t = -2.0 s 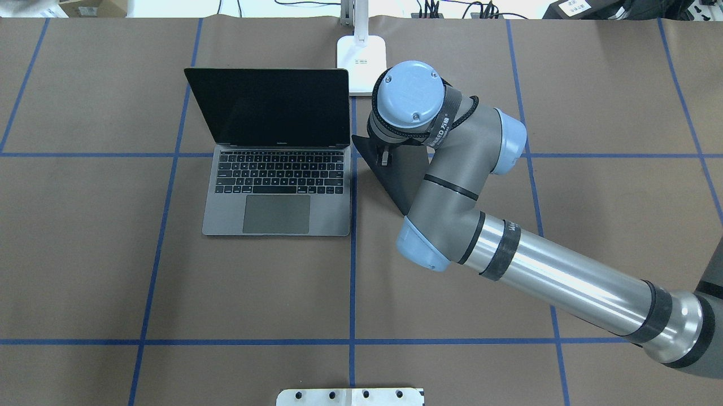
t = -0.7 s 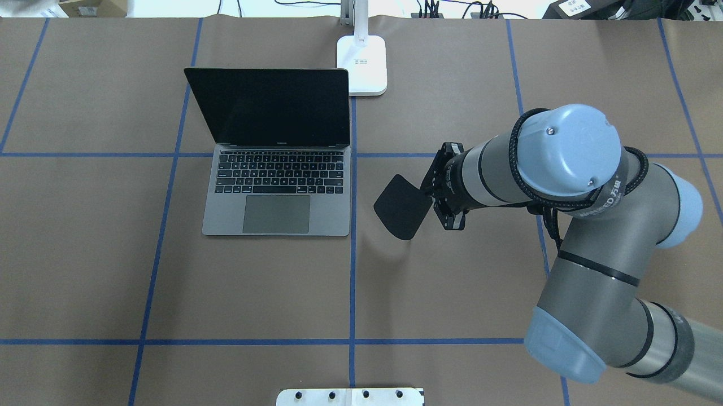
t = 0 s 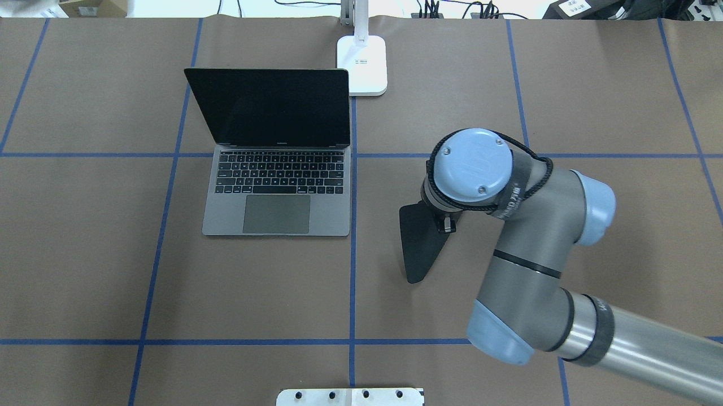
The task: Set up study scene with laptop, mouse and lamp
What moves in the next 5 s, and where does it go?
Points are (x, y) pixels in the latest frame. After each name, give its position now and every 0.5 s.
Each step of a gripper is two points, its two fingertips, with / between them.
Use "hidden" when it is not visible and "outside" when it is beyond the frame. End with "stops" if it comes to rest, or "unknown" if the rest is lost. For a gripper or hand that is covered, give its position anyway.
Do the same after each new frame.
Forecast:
black mouse pad: (429, 233) (405, 214) (395, 194) (391, 182) stops
right gripper: (445, 230)/(441, 226) (397, 203)/(397, 197) (384, 185)/(384, 179) (380, 174)/(380, 168) (388, 176)/(387, 158) (431, 173)/(417, 144) (516, 156)/(493, 138) (667, 160)/(645, 148) outside outside outside

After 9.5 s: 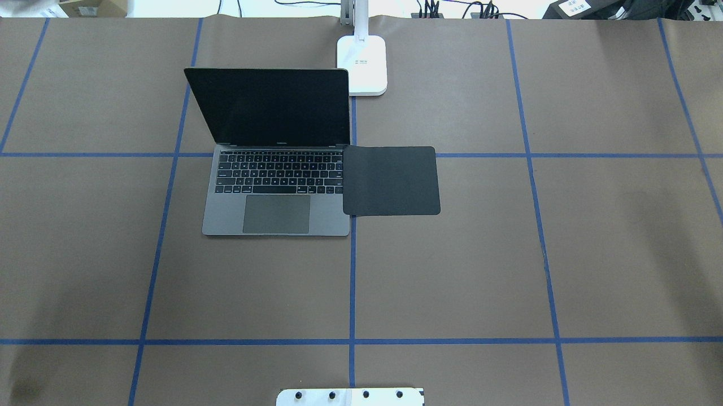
white computer mouse: hidden hidden hidden (247, 239) (295, 215) (342, 192) (389, 169) stops
left gripper: outside outside outside (226, 241)/(267, 239) (275, 217)/(314, 215) (324, 193)/(361, 190) (372, 170)/(407, 167) (367, 175)/(415, 173) (314, 170)/(363, 169) (188, 177)/(232, 180) outside

